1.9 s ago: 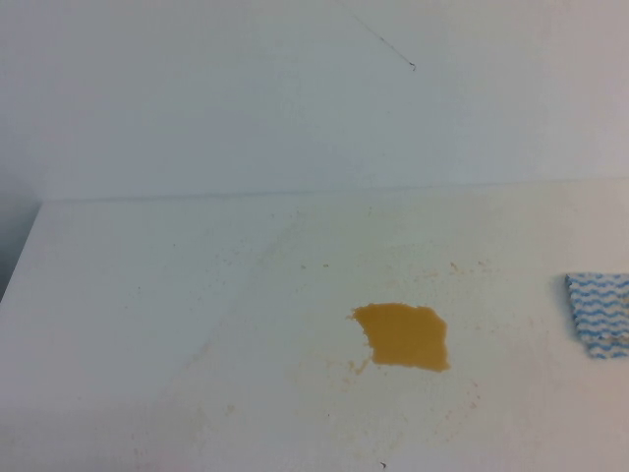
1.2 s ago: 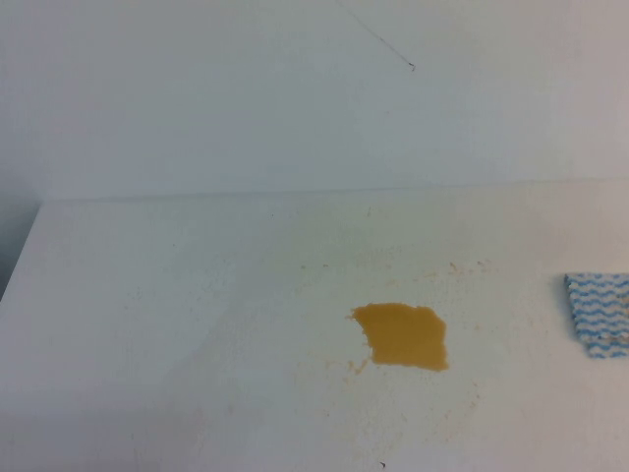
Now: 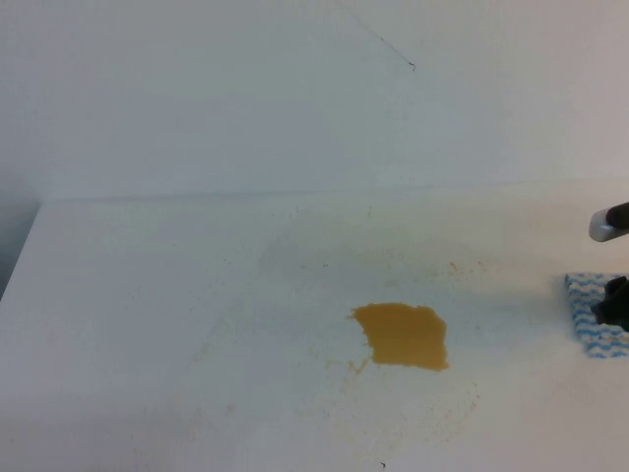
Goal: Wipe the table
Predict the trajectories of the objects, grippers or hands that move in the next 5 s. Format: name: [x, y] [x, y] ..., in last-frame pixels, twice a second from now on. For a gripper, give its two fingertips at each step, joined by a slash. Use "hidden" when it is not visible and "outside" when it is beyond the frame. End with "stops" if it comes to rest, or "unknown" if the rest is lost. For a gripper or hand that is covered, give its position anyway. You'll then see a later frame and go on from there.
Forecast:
blue and white wavy-striped cloth: [607, 315] [607, 315] [556, 317] [505, 319] [419, 336] [338, 360] [508, 349] [566, 311] [436, 308] [395, 343] [451, 380]
black robot gripper: [599, 319]/[627, 328] [594, 314]/[615, 317] [542, 314]/[559, 315] [490, 314]/[502, 314] [403, 330]/[413, 329] [322, 354]/[332, 352] [495, 340]/[504, 338] [552, 302]/[562, 300] [417, 303]/[426, 300] [374, 337]/[383, 334] [431, 372]/[441, 370]

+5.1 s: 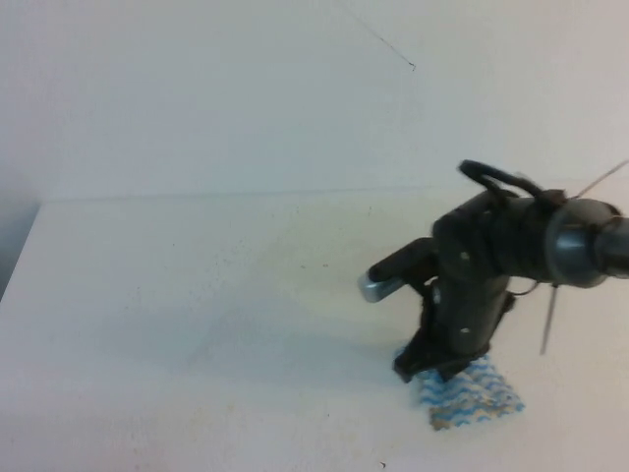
blue and white wavy-striped cloth: [462, 387] [471, 311] [452, 333] [445, 332] stops
black robot gripper: [442, 380]/[452, 377] [462, 298]/[472, 296] [435, 320]/[445, 317] [519, 181]/[550, 180] outside outside outside outside outside outside outside

